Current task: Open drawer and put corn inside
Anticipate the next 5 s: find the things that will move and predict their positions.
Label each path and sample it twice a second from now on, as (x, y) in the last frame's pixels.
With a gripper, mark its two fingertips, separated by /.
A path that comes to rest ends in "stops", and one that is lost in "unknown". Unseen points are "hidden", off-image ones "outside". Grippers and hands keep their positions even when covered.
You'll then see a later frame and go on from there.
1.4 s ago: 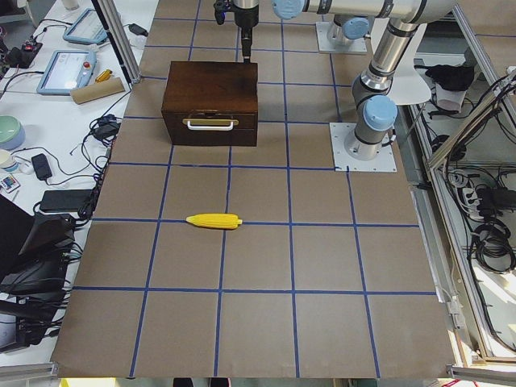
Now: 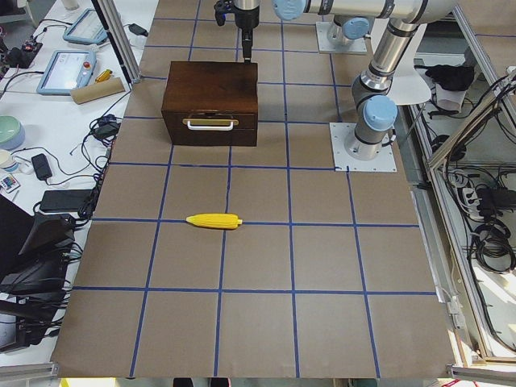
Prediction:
robot's left gripper: (248, 65)/(248, 49) (246, 74)/(245, 57) (241, 104)/(238, 85) (230, 130)/(230, 109) (223, 144)/(223, 123) (215, 159)/(216, 138) (211, 157)/(212, 135) (207, 146)/(209, 124) (210, 147)/(210, 125) stops

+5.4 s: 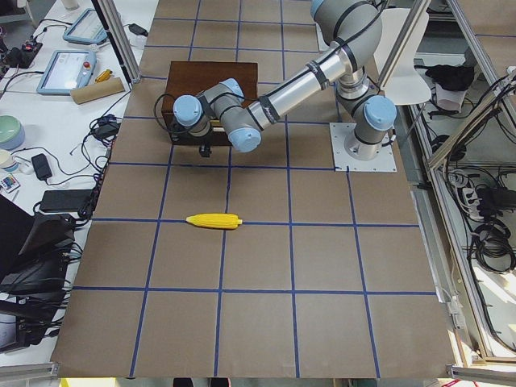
wooden drawer with white handle: (210, 121) (210, 125) (210, 129) (210, 133) (210, 137) stops
robot's left gripper: (209, 152)/(210, 130) (210, 159)/(210, 137) (212, 167)/(211, 144) (213, 174)/(212, 151) (214, 180)/(212, 156) (215, 183)/(213, 159) (213, 181)/(211, 158) (208, 187)/(207, 163) (207, 213)/(210, 190) (210, 229)/(213, 206) (214, 232)/(217, 210)

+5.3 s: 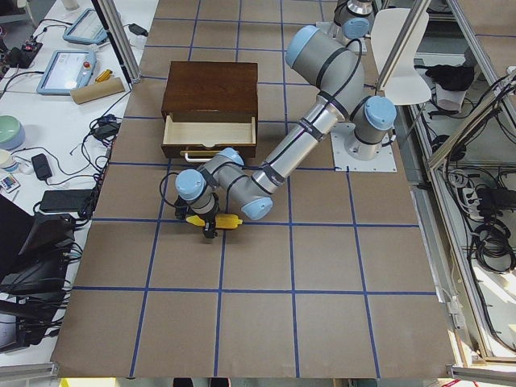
yellow corn cob: (214, 221) (214, 221) (214, 221) (214, 221) (214, 221) (214, 220) (214, 219) (210, 191) (206, 161) (204, 138) (205, 127)
robot's left gripper: (215, 233)/(217, 211) (215, 234)/(218, 211) (216, 233)/(218, 214) (216, 230)/(218, 217) (216, 229)/(218, 218) (217, 225)/(217, 223) (217, 225)/(217, 223) (213, 213)/(213, 211) (208, 167)/(208, 166) (207, 136)/(207, 134) (210, 134)/(210, 132)

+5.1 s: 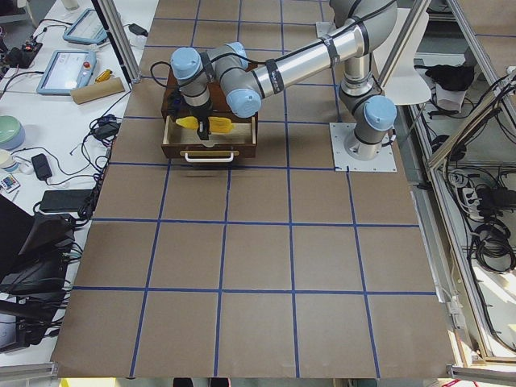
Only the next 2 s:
yellow corn cob: (206, 124) (205, 131) (205, 138) stops
robot's left gripper: (209, 135)/(210, 130) (208, 136)/(211, 117) (220, 108)/(223, 88) (231, 75)/(232, 57) (239, 58)/(242, 42)

